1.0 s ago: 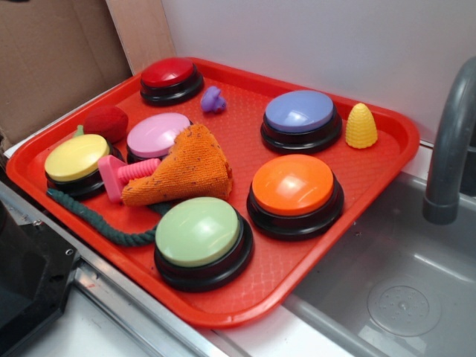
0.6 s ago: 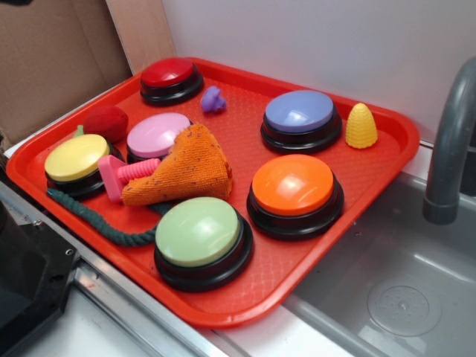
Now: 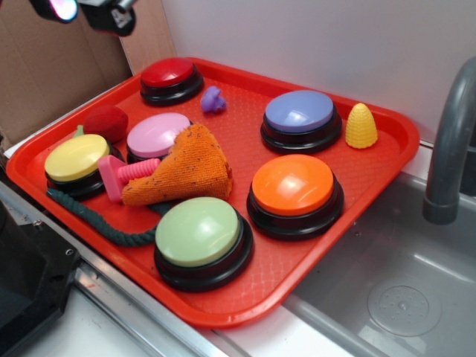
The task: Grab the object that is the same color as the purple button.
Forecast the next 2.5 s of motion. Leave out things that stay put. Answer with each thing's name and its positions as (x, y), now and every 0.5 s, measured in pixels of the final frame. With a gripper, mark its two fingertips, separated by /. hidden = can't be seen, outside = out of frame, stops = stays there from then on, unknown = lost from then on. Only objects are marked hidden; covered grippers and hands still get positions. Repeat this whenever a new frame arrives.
small purple toy: (213, 100) (213, 100) (213, 100) (212, 100) (207, 97) (185, 72)
robot's right gripper: (78, 21)/(125, 31) (152, 51)/(195, 60) (186, 76)/(229, 85) (196, 99)/(235, 109) (203, 101)/(227, 108) (191, 79)/(208, 82)

